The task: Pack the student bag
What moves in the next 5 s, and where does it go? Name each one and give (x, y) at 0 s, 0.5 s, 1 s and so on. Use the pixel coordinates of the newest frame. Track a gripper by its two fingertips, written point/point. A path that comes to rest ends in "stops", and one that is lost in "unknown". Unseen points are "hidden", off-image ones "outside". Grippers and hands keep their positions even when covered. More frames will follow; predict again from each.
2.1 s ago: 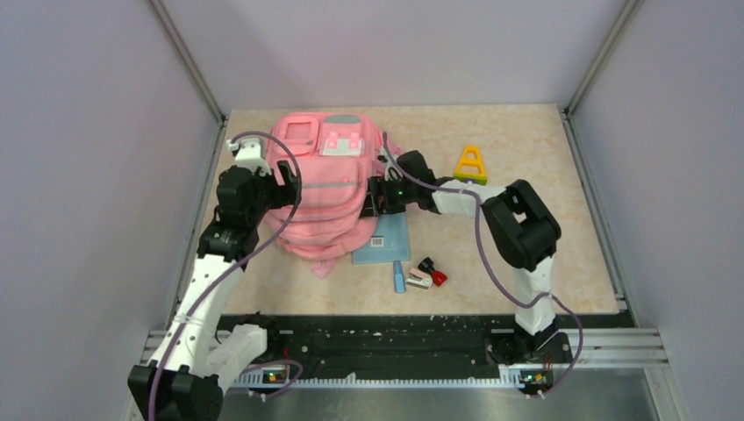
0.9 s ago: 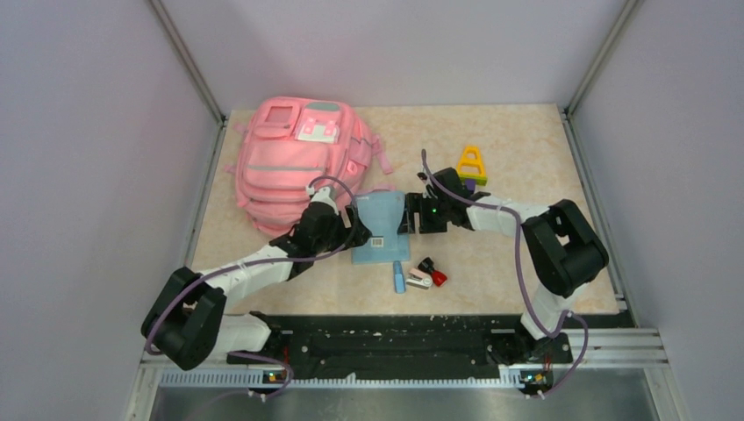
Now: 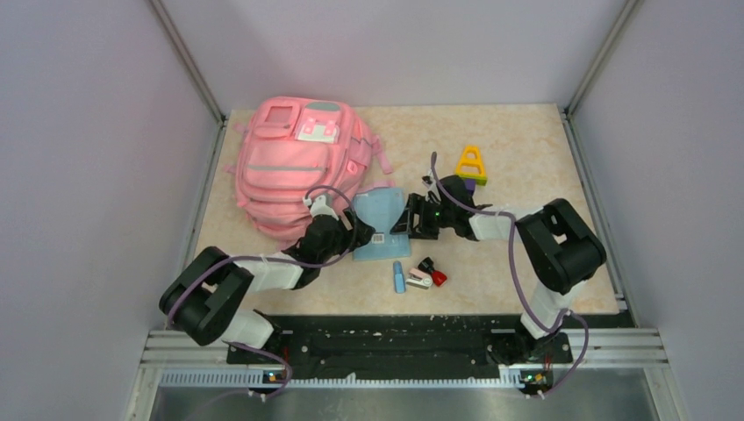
light blue book: (381, 224) (381, 217) (383, 209) (388, 206) (402, 206) (405, 208) (401, 210) stops
robot's left gripper: (355, 237)/(375, 229) (356, 227)/(377, 221) (366, 219)/(387, 214) (376, 220)/(397, 217) (392, 220)/(412, 219) (392, 216)/(414, 216) (406, 192)/(427, 195) (375, 183)/(396, 187) (349, 215)/(372, 211) (362, 234)/(382, 222) (366, 222)/(383, 208)
robot's right gripper: (391, 232)/(405, 236) (386, 221)/(401, 224) (390, 209)/(405, 212) (395, 206)/(412, 207) (414, 209)/(432, 212) (414, 208)/(433, 212) (390, 201)/(405, 205) (366, 234)/(384, 234) (397, 211)/(421, 205) (408, 197)/(428, 190) (396, 196)/(410, 189)

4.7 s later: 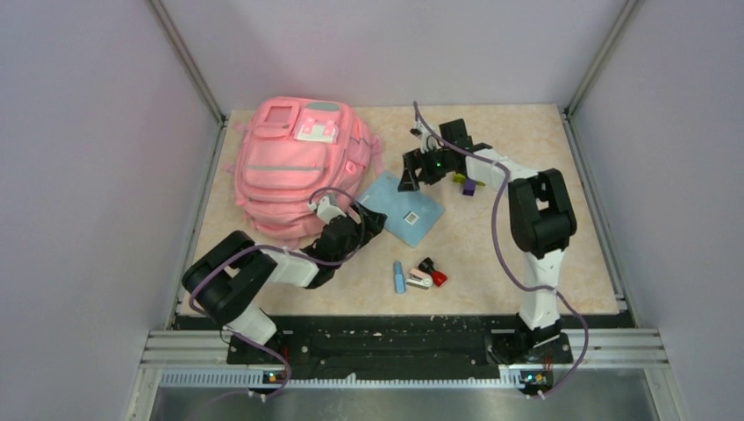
light blue book: (401, 209) (397, 211) (387, 223) (391, 215) (382, 219) (356, 231) (357, 231) (359, 230) (364, 228) (362, 235) (380, 221)
robot's left gripper: (365, 229)/(384, 215) (365, 216)/(381, 202) (359, 210)/(377, 200) (384, 188)/(401, 183) (399, 199)/(408, 199) (367, 213)/(391, 212) (325, 247)/(349, 238) (332, 254)/(352, 243) (353, 235)/(367, 227) (354, 231)/(368, 223) (333, 213)/(356, 212)
robot's right gripper: (399, 190)/(416, 181) (396, 200)/(409, 194) (401, 215)/(408, 215) (403, 220)/(409, 223) (395, 210)/(401, 213) (390, 207)/(399, 210) (376, 226)/(388, 229) (372, 227)/(385, 230) (373, 229)/(385, 231) (380, 243)/(381, 243) (399, 227)/(399, 227)

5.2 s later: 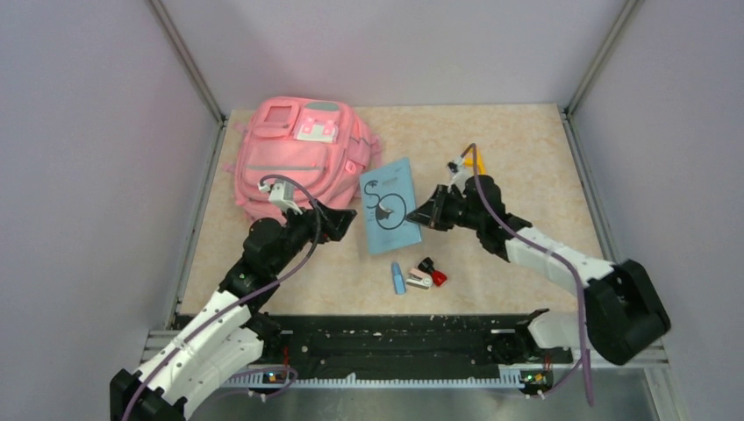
light blue book: (391, 207) (382, 208) (374, 211) (396, 196) (421, 179) (423, 182) (418, 189) (415, 191) (410, 194) (401, 200) (364, 218)
robot's left gripper: (332, 211)/(354, 210) (358, 211)/(372, 217) (366, 224)/(367, 225) (357, 218)/(357, 219) (318, 188)/(345, 193) (295, 192)/(325, 204) (290, 180)/(319, 193) (288, 174)/(316, 188) (291, 168)/(312, 177) (308, 161)/(308, 161) (320, 158)/(320, 158)
robot's right gripper: (408, 217)/(409, 217) (415, 211)/(416, 211) (408, 227)/(409, 213) (398, 231)/(398, 230) (437, 196)/(438, 196) (441, 215)/(442, 215) (437, 216)/(438, 216) (436, 217)/(437, 217) (436, 218)/(437, 218) (429, 222)/(430, 222) (391, 235)/(391, 235)

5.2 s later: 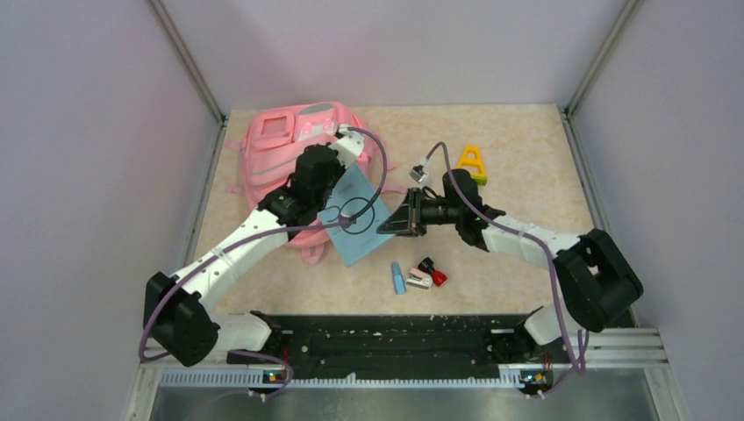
light blue book: (352, 215) (333, 192) hidden hidden hidden hidden hidden hidden hidden hidden hidden
robot's left gripper: (323, 161)/(323, 161) (337, 168)/(337, 168) (340, 167)/(340, 167) (336, 166)/(336, 166) (336, 158)/(367, 168) (259, 189)/(287, 178) (220, 201)/(251, 186) (217, 202)/(248, 187) (215, 203)/(247, 188) (217, 203)/(249, 188) (276, 249)/(294, 231)
robot's right gripper: (378, 231)/(378, 231) (349, 201)/(350, 201) (321, 164)/(326, 169) (348, 182)/(363, 185) (390, 211)/(409, 207) (321, 248)/(336, 239) (285, 246)/(302, 236) (282, 240)/(300, 229) (294, 230)/(294, 230) (324, 234)/(324, 234) (344, 231)/(344, 231)

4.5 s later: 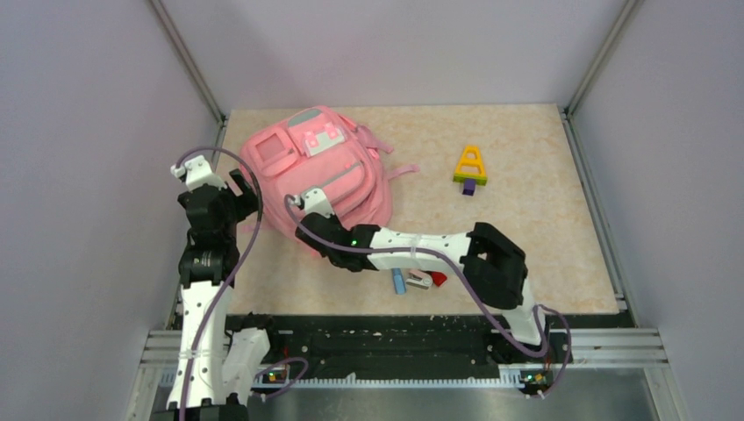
pink backpack: (316, 180) (317, 182) (317, 183) (317, 183) (317, 178) (322, 173) (327, 167) (327, 168) (329, 170) (330, 183) (330, 184)
robot's left gripper: (218, 203)/(249, 188) (278, 251)/(295, 233) (292, 248)/(304, 231) (303, 239)/(305, 236) (288, 222)/(288, 222) (262, 197)/(277, 182) (308, 237)/(322, 222) (324, 239)/(337, 223) (327, 228)/(327, 227) (290, 232)/(290, 232) (287, 236)/(288, 235)
robot's right gripper: (326, 233)/(326, 233) (344, 231)/(344, 231) (342, 232)/(342, 232) (349, 227)/(349, 227) (383, 193)/(383, 193) (388, 183)/(389, 183) (384, 188)/(384, 188) (384, 189)/(384, 189) (383, 197)/(383, 197) (386, 203)/(386, 203) (391, 180)/(391, 180)

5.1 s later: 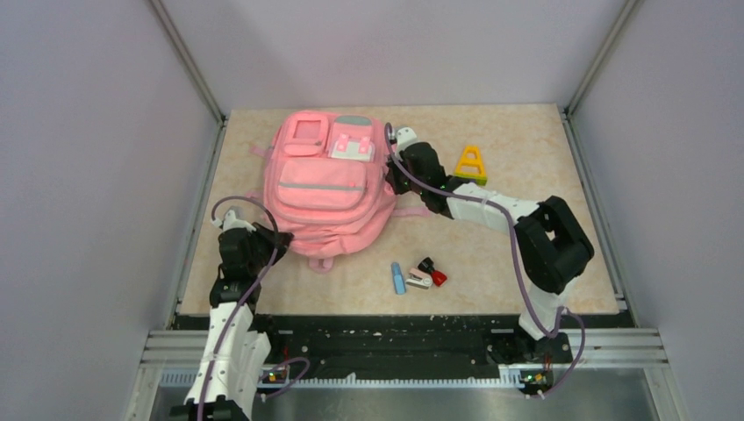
robot's left gripper: (287, 236)/(287, 235) (284, 236)/(285, 235) (279, 237)/(280, 236) (279, 237)/(280, 236) (280, 237)/(280, 236) (279, 236)/(280, 236) (273, 238)/(274, 237) (268, 240)/(269, 239) (270, 239)/(271, 238) (274, 237)/(275, 237) (286, 230)/(287, 229)
robot's right gripper: (391, 176)/(391, 176) (389, 169)/(390, 168) (390, 179)/(399, 163) (372, 196)/(373, 176) (357, 202)/(357, 191) (357, 201)/(357, 201) (352, 216)/(352, 216) (343, 240)/(343, 240) (325, 246)/(325, 246) (286, 224)/(286, 224) (277, 208)/(277, 208)

